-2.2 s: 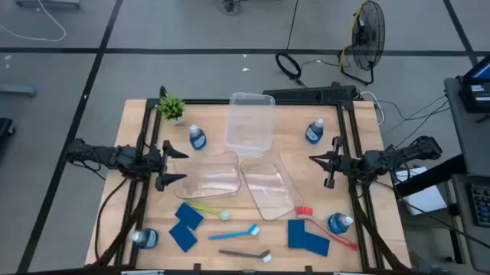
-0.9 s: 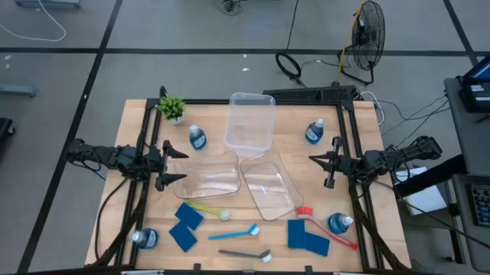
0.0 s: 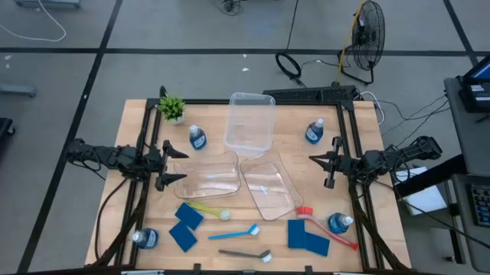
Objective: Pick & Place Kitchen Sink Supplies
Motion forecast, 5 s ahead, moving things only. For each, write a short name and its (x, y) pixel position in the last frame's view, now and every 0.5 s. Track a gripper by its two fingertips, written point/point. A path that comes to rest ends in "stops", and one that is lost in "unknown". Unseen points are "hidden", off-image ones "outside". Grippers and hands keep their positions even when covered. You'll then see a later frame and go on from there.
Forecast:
robot's right gripper: (311, 156)/(311, 156) (311, 156)/(311, 156) (311, 156)/(311, 156) (311, 156)/(311, 156) (311, 154)/(311, 154) (315, 146)/(316, 143) (336, 102)/(357, 93) (322, 105)/(343, 95) (278, 131)/(287, 115) (312, 116)/(325, 106) (310, 126)/(322, 116)

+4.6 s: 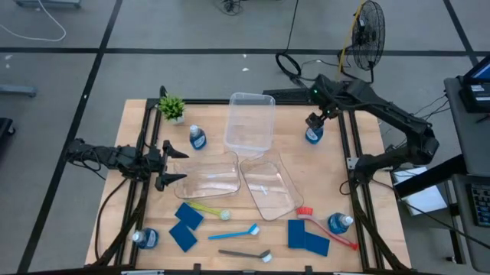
blue dish soap bottle: (315, 131) (315, 131) (315, 131) (314, 129) (313, 126) (311, 122) (303, 130) (289, 145) (275, 160) (269, 167) hidden
robot's right gripper: (313, 120)/(326, 110) (309, 126)/(321, 117) (308, 131)/(320, 122) (309, 131)/(319, 123) (312, 130)/(318, 126) (311, 125)/(316, 120) (310, 120)/(316, 115) (293, 133)/(296, 126) (273, 163)/(274, 154) (273, 169)/(274, 160) (270, 172)/(271, 163)

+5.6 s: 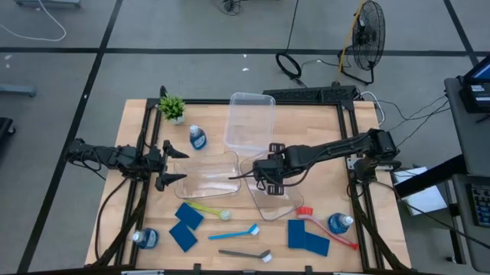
robot's right gripper: (269, 173)/(269, 165) (269, 173)/(270, 165) (270, 174)/(271, 166) (269, 174)/(270, 166) (268, 175)/(270, 164) (270, 170)/(273, 157) (303, 200)/(308, 187) (341, 219)/(354, 209) (340, 219)/(352, 211) (338, 225)/(350, 218) (336, 227)/(349, 220)

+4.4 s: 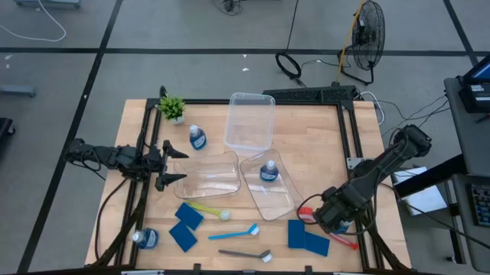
blue dish soap bottle: (340, 223) (340, 223) (340, 223) (340, 223) hidden (325, 186) (315, 175) (305, 164) (277, 178) (279, 187) hidden
robot's right gripper: (339, 225)/(351, 217) (336, 227)/(349, 220) (339, 227)/(349, 221) (340, 226)/(348, 220) (336, 204)/(342, 198) (329, 187)/(335, 182) (326, 170)/(332, 164) (309, 168)/(313, 159) (277, 179)/(278, 169) (289, 199)/(290, 189) (297, 200)/(298, 191)

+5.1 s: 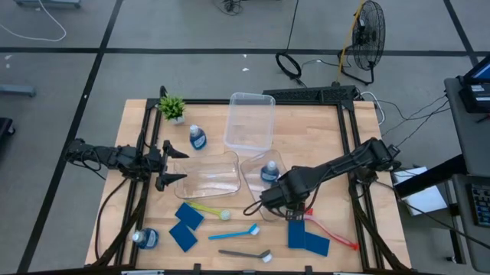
robot's right gripper: (298, 200)/(300, 190) (299, 200)/(300, 189) (298, 201)/(299, 189) (299, 199)/(301, 186) (304, 190)/(308, 178) (315, 178)/(319, 167) (318, 149)/(324, 139) (302, 151)/(308, 144) (310, 130)/(314, 127) (326, 117)/(329, 115) (325, 122)/(327, 120)

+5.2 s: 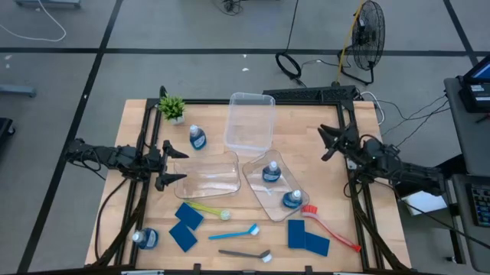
robot's left gripper: (189, 157)/(186, 176) (189, 157)/(186, 176) (189, 157)/(186, 176) (189, 157)/(186, 176) (189, 157)/(186, 176) (189, 157)/(186, 176) (189, 157)/(186, 176) (186, 159)/(175, 169) (182, 154)/(169, 161) (182, 150)/(175, 168) (181, 138)/(180, 155)

